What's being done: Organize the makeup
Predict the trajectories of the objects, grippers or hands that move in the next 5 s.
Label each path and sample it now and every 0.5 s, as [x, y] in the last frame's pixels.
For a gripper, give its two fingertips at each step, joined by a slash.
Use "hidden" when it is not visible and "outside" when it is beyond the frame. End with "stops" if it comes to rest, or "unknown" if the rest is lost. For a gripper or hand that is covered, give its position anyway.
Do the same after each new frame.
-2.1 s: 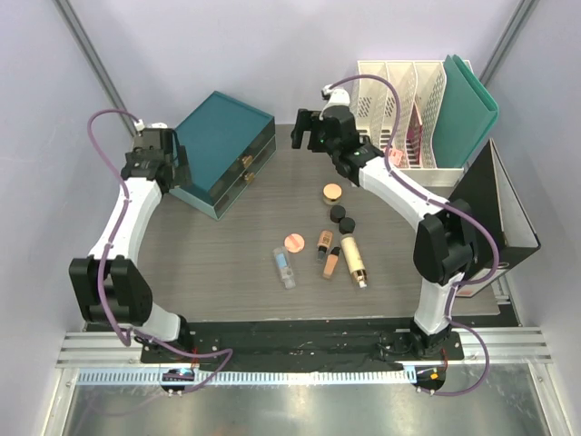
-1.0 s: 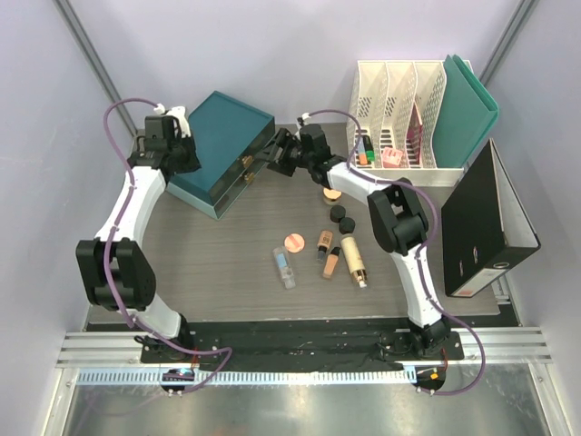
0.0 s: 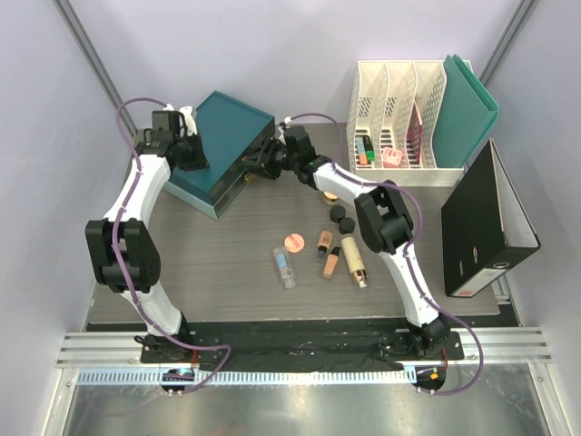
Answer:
clear drawer with gold knob: [223, 151] [227, 152] [238, 155] [257, 162] [266, 165] stops
cream bottle with gold pump: [354, 261] [354, 261] [354, 261] [354, 261] [354, 261] [354, 261] [354, 261] [357, 260] [355, 241] [319, 179] [277, 148]
robot's left gripper: [208, 164]/[208, 164] [209, 163]/[209, 163] [210, 160]/[210, 160] [210, 160]/[210, 160] [210, 160]/[210, 160] [211, 160]/[211, 160] [216, 161]/[216, 161] [219, 162]/[219, 162] stops
robot's right gripper: [243, 165]/[251, 171] [247, 163]/[252, 166] [266, 164]/[269, 165] [288, 172]/[291, 173] [293, 173]/[303, 175] [320, 188]/[342, 187] [342, 245]/[366, 243] [347, 260]/[361, 259] [353, 235]/[367, 233] [309, 163]/[323, 163] [263, 137]/[274, 140]

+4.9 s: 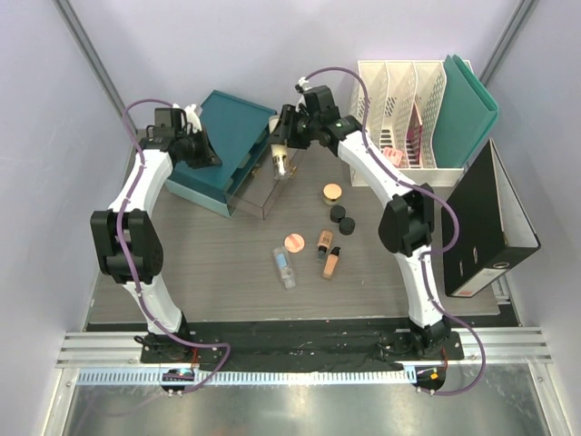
cream bottle with gold pump: [279, 148] [272, 149] [265, 150] [256, 147] [252, 145] [253, 146] [257, 146] [263, 150] [279, 160] [286, 165] [286, 165]
foundation bottle with gray cap: [324, 243] [324, 243] [324, 243] [324, 243] [324, 243] [324, 243] [326, 243] [315, 219] [286, 169] [267, 155] [261, 164]
foundation bottle with black cap: [331, 263] [331, 263] [331, 263] [331, 263] [331, 263] [331, 263] [342, 267] stops
robot's right gripper: [269, 142]/[280, 144] [265, 142]/[275, 147] [268, 133]/[280, 141] [275, 128]/[290, 137] [315, 161]/[340, 163] [323, 227]/[346, 227] [323, 238]/[331, 239] [311, 214]/[321, 215] [284, 151]/[292, 154] [265, 144]/[272, 148] [262, 140]/[274, 146]

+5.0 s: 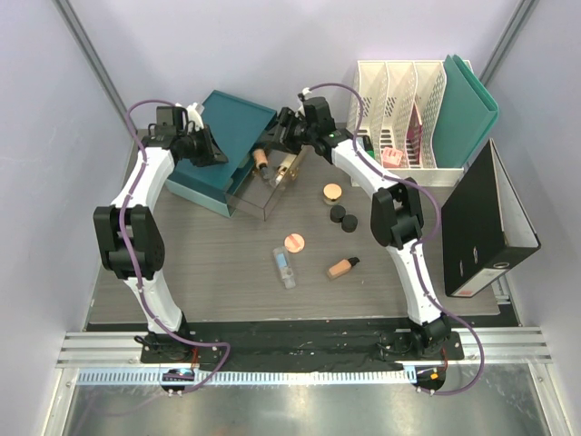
foundation bottle with gray cap: [261, 163] [258, 164] [268, 162] [272, 161] stops
foundation bottle with black cap: [342, 267] [342, 267] [342, 267] [342, 267] [342, 267] [342, 267] [342, 268] [340, 267] [338, 267] [339, 264] [334, 247]
robot's right gripper: [262, 140]/[274, 146] [276, 140]/[291, 144] [320, 215]/[342, 214] [334, 252]/[358, 256] [334, 254]/[357, 264] [332, 259]/[355, 270] [330, 248]/[339, 251] [330, 247]/[344, 251] [329, 267]/[344, 265] [340, 275]/[354, 270] [333, 256]/[342, 252]

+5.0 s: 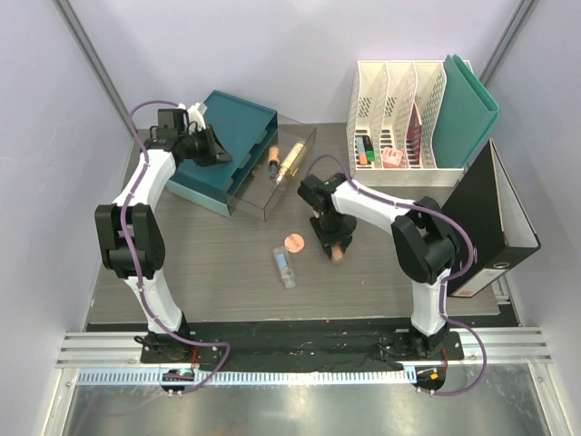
foundation bottle with black cap: [336, 250] [290, 182] [266, 163] [261, 172] stops
clear bottle with blue label: [284, 267] [284, 267] [284, 267] [284, 267] [284, 267] [284, 267] [284, 267] [283, 268] [259, 269] [241, 270] [230, 271]
robot's left gripper: [230, 159]/[232, 159] [229, 159]/[232, 159] [229, 159]/[232, 158] [229, 159]/[232, 158] [229, 160]/[232, 159] [229, 160]/[232, 159] [229, 160]/[232, 159] [229, 160]/[232, 160] [229, 160]/[232, 160] [206, 170]/[231, 166] [182, 224]/[212, 217]
robot's right gripper: [333, 255]/[342, 251] [275, 161]/[285, 159] [254, 174]/[263, 174] [249, 168]/[266, 169] [289, 195]/[308, 188] [284, 250]/[302, 241] [277, 254]/[293, 244] [288, 267]/[302, 256] [287, 273]/[301, 262] [270, 244]/[286, 231] [295, 202]/[315, 195]

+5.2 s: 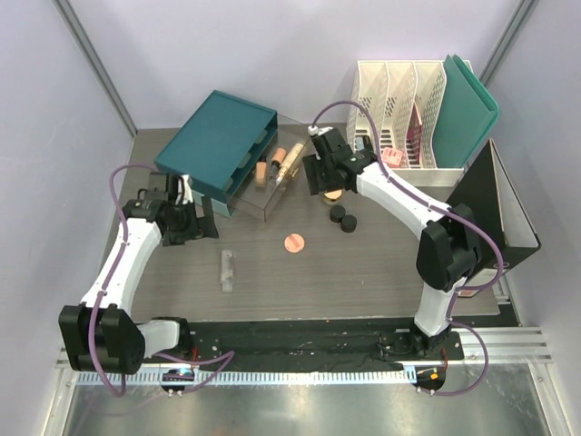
teal drawer organizer: [218, 152] [218, 152] [218, 152] [218, 152] [218, 152] [218, 152] [218, 152] [215, 151] [207, 151] [198, 151] [197, 151]
clear drawer with gold knob: [270, 165] [270, 165] [270, 165] [270, 165] [270, 165] [270, 165] [270, 165] [267, 164] [260, 158] [252, 152] [250, 152]
cream bottle with gold pump: [289, 163] [289, 163] [289, 163] [289, 163] [289, 163] [289, 163] [289, 163] [285, 160] [276, 154] [266, 148] [264, 147]
foundation bottle with gray cap: [276, 162] [276, 162] [276, 162] [276, 162] [276, 162] [276, 162] [276, 162] [273, 159] [264, 153] [254, 148] [252, 147]
foundation bottle with black cap: [261, 172] [261, 172] [261, 172] [261, 172] [261, 172] [261, 172] [261, 171] [258, 167] [251, 162] [243, 157] [240, 156]
clear bottle with blue label: [227, 271] [230, 271] [238, 270] [237, 245] [246, 178] [254, 188] [262, 193] [261, 191] [256, 184] [251, 178] [249, 177]
robot's left gripper: [187, 241]/[217, 234] [218, 267]/[239, 261] [241, 272]/[245, 271] [230, 253]/[241, 251] [244, 175]/[254, 174] [250, 179]/[265, 178] [232, 146]/[232, 146] [212, 155]/[212, 155] stops
robot's right gripper: [313, 190]/[333, 185] [332, 165]/[353, 163] [336, 167]/[357, 165] [336, 167]/[356, 166] [331, 172]/[351, 171] [316, 179]/[334, 181] [300, 169]/[316, 174] [301, 172]/[301, 172] [280, 163]/[280, 163] [275, 168]/[275, 168] [271, 151]/[271, 151]

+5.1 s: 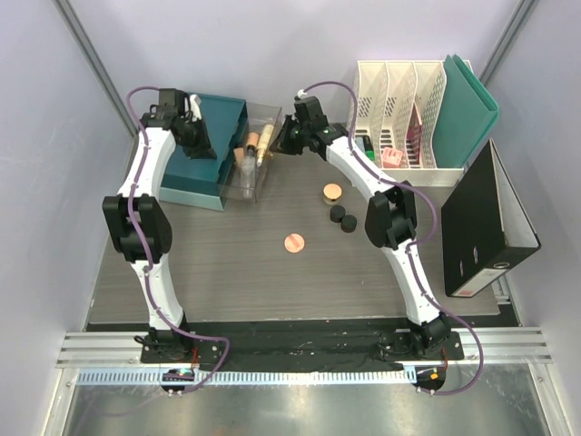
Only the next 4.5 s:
teal drawer organizer: [197, 151] [189, 151] [182, 151] [180, 151] [180, 151] [179, 151] [178, 151] stops
clear drawer with gold knob: [250, 152] [242, 149] [236, 148] [235, 148] [235, 148] [234, 148] [232, 148] [225, 148] [215, 148] [211, 148]
cream bottle with gold pump: [263, 147] [255, 143] [248, 142] [247, 142] [247, 142] [247, 142] [244, 142] [237, 141] [227, 140] [223, 139]
foundation bottle with gray cap: [251, 147] [243, 144] [236, 143] [235, 143] [235, 143] [234, 143] [232, 143] [226, 142] [216, 141] [213, 142]
foundation bottle with black cap: [240, 156] [232, 153] [226, 153] [224, 153] [224, 153] [224, 153] [221, 153] [219, 153] hidden hidden
clear bottle with blue label: [249, 177] [243, 173] [238, 172] [236, 172] [236, 172] [234, 172] [232, 172] [225, 171] [215, 171] [210, 171]
robot's left gripper: [216, 155]/[216, 155] [215, 155]/[215, 155] [190, 151]/[190, 151] [161, 146]/[161, 146] [141, 163]/[141, 163] [122, 163]/[122, 163] [126, 151]/[126, 151] [132, 140]/[132, 140] [144, 128]/[144, 128] [201, 124]/[201, 124]
robot's right gripper: [270, 150]/[270, 150] [262, 144]/[262, 144] [254, 152]/[254, 152] [254, 155]/[254, 155] [253, 161]/[253, 161] [251, 162]/[251, 162] [250, 158]/[250, 158] [242, 159]/[242, 159] [229, 160]/[229, 160] [225, 158]/[225, 158]

